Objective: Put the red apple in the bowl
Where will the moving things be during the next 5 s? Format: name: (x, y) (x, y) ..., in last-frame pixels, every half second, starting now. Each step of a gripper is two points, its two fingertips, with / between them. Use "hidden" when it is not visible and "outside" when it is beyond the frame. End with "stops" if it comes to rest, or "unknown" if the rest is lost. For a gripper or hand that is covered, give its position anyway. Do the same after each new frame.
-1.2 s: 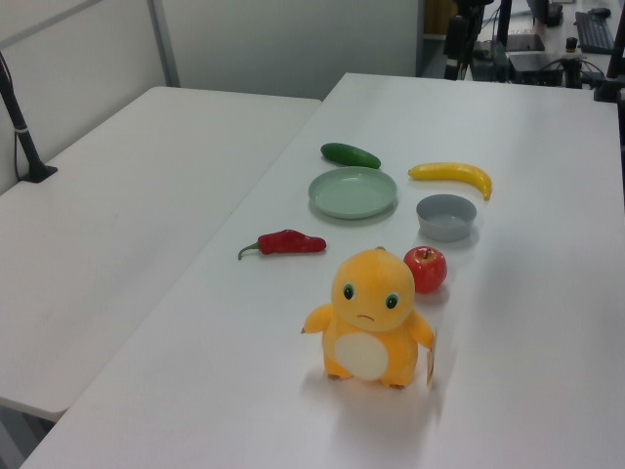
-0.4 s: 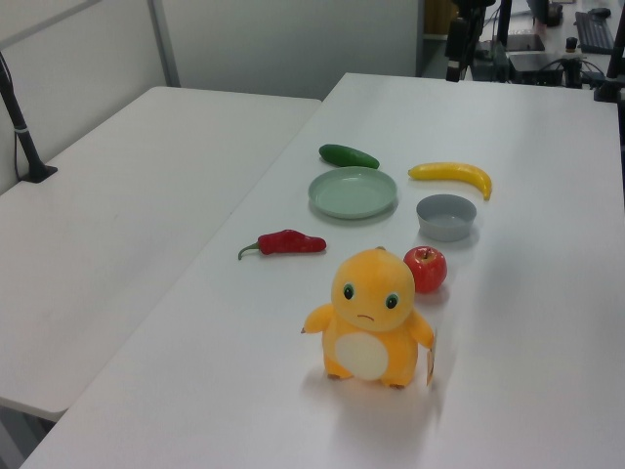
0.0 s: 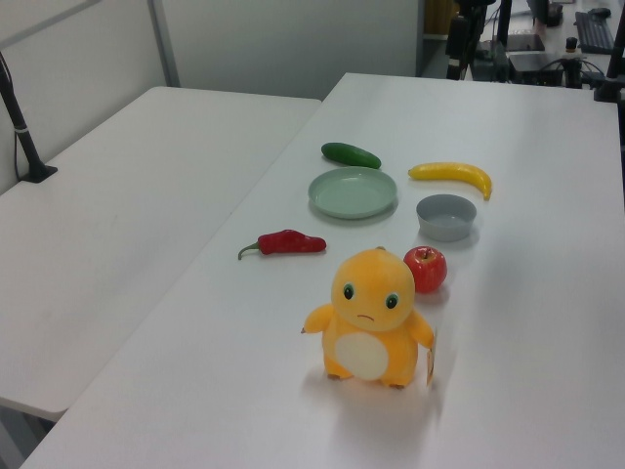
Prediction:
red apple: (425, 270) (425, 270) (425, 270) (425, 270) (425, 270) (425, 270) (425, 270) (422, 270) (420, 269) (418, 268) (414, 252)
gripper: (467, 64)/(453, 80) (469, 92)/(459, 109) (478, 136)/(473, 157) (464, 181)/(463, 206) (440, 212)/(438, 238) (433, 239)/(429, 265) (431, 249)/(428, 275) (431, 255)/(431, 283) (429, 254)/(430, 281) (427, 255)/(428, 279) (423, 250)/(424, 274)

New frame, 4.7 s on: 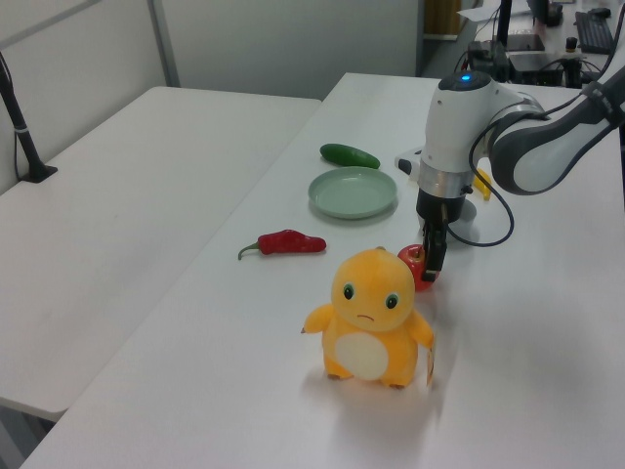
red apple: (418, 268) (412, 245) (421, 183) (445, 121) (462, 106) (458, 138) (445, 177) (442, 201) (444, 211) stops
gripper: (427, 255)/(428, 279) (421, 241)/(421, 264) (433, 178)/(429, 198) (462, 98)/(455, 112) (474, 96)/(471, 108) (471, 130)/(469, 144) (456, 169)/(453, 185) (453, 196)/(450, 214) (456, 196)/(449, 216) (456, 166)/(445, 186) (471, 71)/(458, 86)

